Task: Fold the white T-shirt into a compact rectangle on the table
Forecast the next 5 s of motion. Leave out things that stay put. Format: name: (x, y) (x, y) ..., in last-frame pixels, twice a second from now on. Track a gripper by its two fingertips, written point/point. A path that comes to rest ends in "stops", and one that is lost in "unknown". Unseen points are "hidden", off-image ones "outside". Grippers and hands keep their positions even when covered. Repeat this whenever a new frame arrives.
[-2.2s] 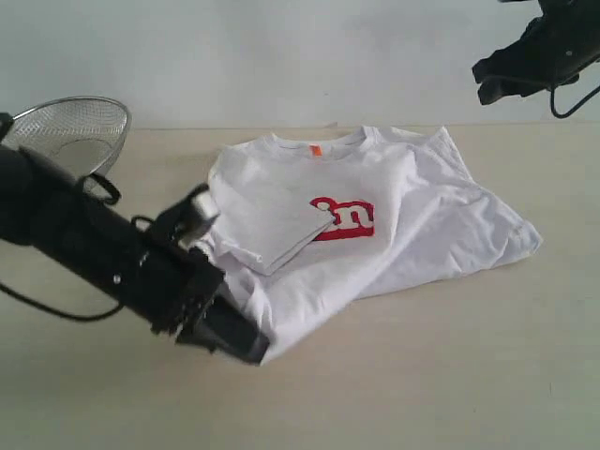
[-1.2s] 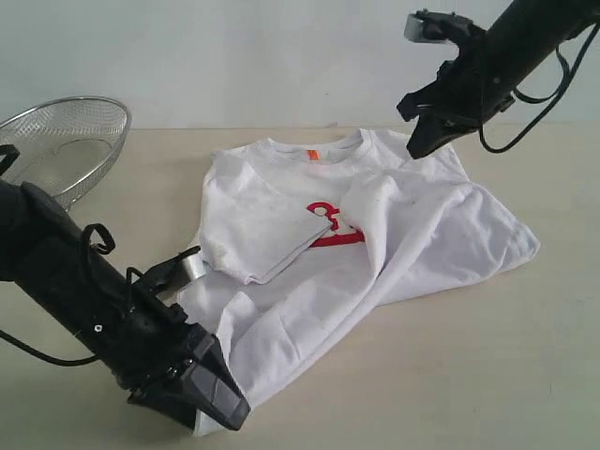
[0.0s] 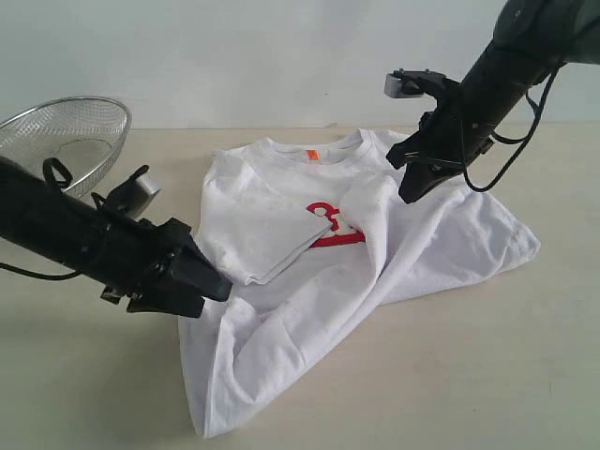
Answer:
white T-shirt: (334, 251) (334, 251) (333, 250) (332, 249) (329, 233) (324, 212) (332, 219) (335, 222) (336, 223) (336, 223) (334, 229)
robot's left gripper: (206, 312)/(233, 296) (255, 353)/(275, 342) (262, 347)/(270, 343) (264, 303)/(267, 302) (241, 165)/(244, 165) (215, 61)/(218, 62) (230, 125)/(233, 126) (208, 140)/(227, 143) (191, 101)/(221, 101) (255, 167)/(257, 168) (271, 279)/(274, 279)
robot's right gripper: (403, 197)/(403, 197) (402, 196)/(403, 196) (404, 196)/(404, 196) (405, 197)/(406, 197) (405, 194)/(405, 194) (406, 189)/(406, 189) (406, 190)/(406, 190) (408, 195)/(409, 195) (428, 169)/(428, 169) (532, 126)/(532, 126) (431, 124)/(431, 124)

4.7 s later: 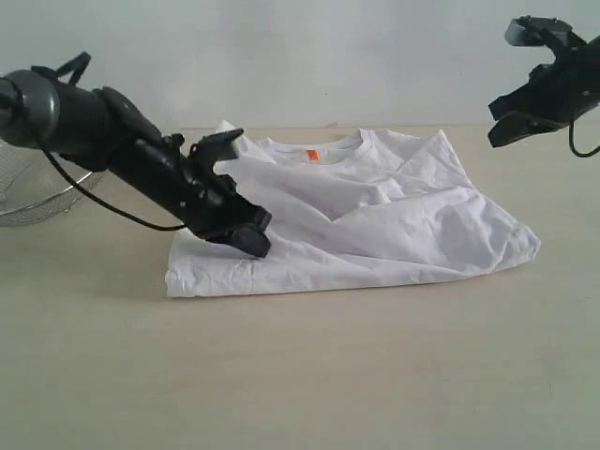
white T-shirt: (336, 223) (333, 233) (309, 302) (302, 314) (302, 314) (299, 314) (295, 312) (290, 308) (288, 307) (287, 308) (281, 308)
robot's left gripper: (266, 249)/(269, 249) (269, 300)/(272, 300) (238, 400)/(240, 399) (223, 448)/(226, 448) (223, 448)/(226, 448) (223, 448)/outside (223, 448)/(225, 448) (223, 448)/(225, 448) (223, 447)/(226, 447) (223, 446)/(225, 447) (190, 416)/(193, 417)
robot's right gripper: (492, 141)/(492, 141) (418, 120)/(418, 120) (376, 166)/(376, 166) (341, 196)/(367, 185) (342, 250)/(369, 240) (363, 260)/(363, 260) (339, 184)/(340, 184) (394, 166)/(395, 166) (411, 167)/(419, 164) (461, 185)/(463, 184) (410, 209)/(410, 209)

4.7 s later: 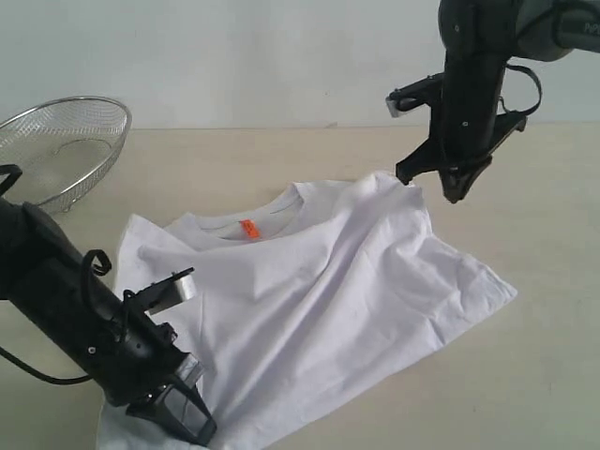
robot's left gripper: (211, 440)/(213, 440) (186, 412)/(188, 412) (193, 212)/(196, 213) (141, 170)/(142, 171) (178, 190)/(193, 199) (163, 206)/(182, 219) (163, 227)/(181, 236) (150, 229)/(171, 243) (147, 200)/(169, 216) (143, 218)/(161, 230) (151, 232)/(153, 233)
robot's right gripper: (449, 199)/(449, 199) (423, 248)/(423, 248) (417, 292)/(417, 292) (415, 292)/(416, 292) (413, 290)/(414, 290) stops

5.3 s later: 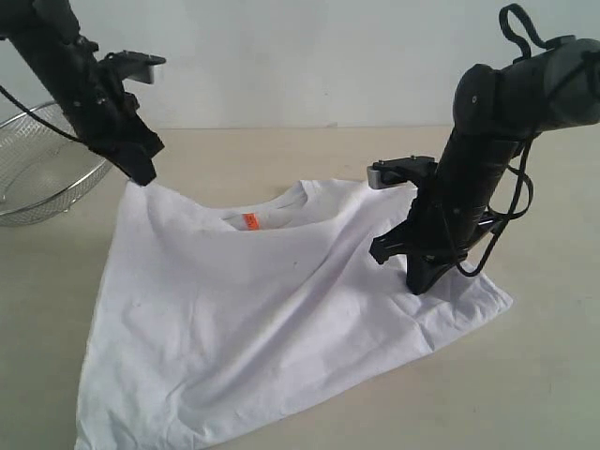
robot's left gripper: (145, 179)/(148, 180) (131, 163)/(133, 164) (239, 228)/(241, 229) (293, 259)/(295, 261) (300, 381)/(303, 383) (243, 286)/(246, 288) (257, 271)/(260, 272) (275, 304)/(278, 305) (278, 316)/(280, 317) (281, 317)/(283, 318) (279, 309)/(282, 310)
robot's right gripper: (411, 289)/(411, 289) (411, 288)/(411, 288) (411, 288)/(411, 288) (411, 288)/(411, 287) (406, 246)/(406, 246) (340, 212)/(340, 212) (364, 261)/(364, 261) (335, 212)/(346, 209) (309, 264)/(334, 250) (328, 264)/(338, 258) (330, 253)/(331, 253)

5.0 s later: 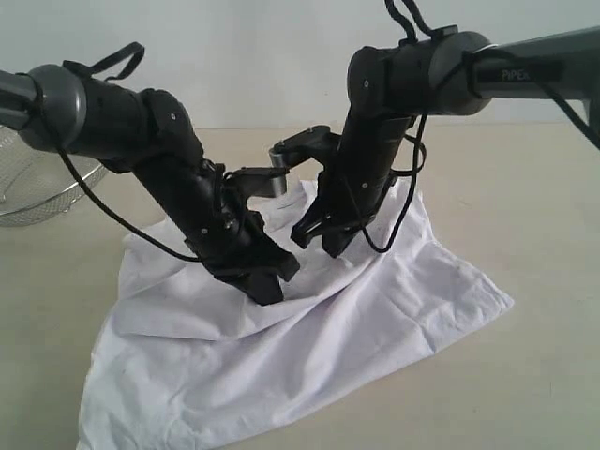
robot's left gripper: (278, 303)/(281, 304) (263, 261)/(266, 262) (262, 261)/(265, 262) (261, 259)/(264, 260) (257, 259)/(260, 260) (209, 260)/(212, 261) (151, 231)/(154, 233) (145, 229)/(147, 230) (156, 237)/(158, 237) (189, 240)/(193, 240) (201, 250)/(226, 245)
robot's right gripper: (330, 250)/(330, 250) (306, 254)/(335, 236) (318, 268)/(323, 265) (315, 233)/(315, 233) (294, 164)/(295, 164) (287, 192)/(287, 191) (296, 186)/(331, 166) (354, 201)/(354, 201) (366, 284)/(366, 284) stops

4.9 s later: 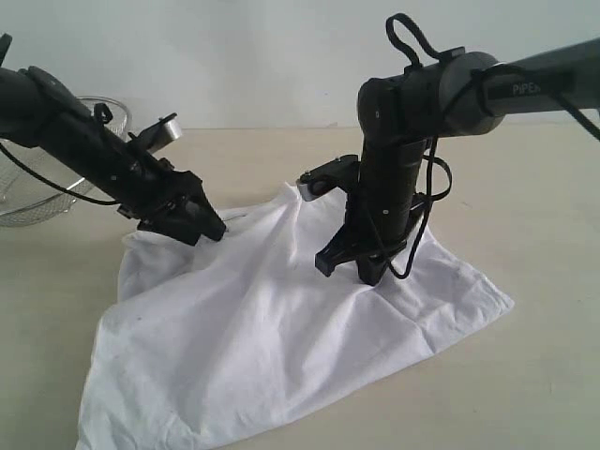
white T-shirt: (279, 306) (279, 306) (278, 305) (274, 302) (273, 302) (273, 302) (273, 302) (273, 302) (273, 302) (270, 301) (268, 299)
robot's left gripper: (200, 242)/(225, 237) (217, 260)/(230, 255) (207, 226)/(210, 226) (163, 198)/(166, 198) (137, 230)/(173, 237) (119, 213)/(136, 217) (120, 237)/(145, 242) (113, 230)/(138, 236) (133, 233)/(136, 233) (104, 220)/(107, 221) (92, 220)/(95, 221)

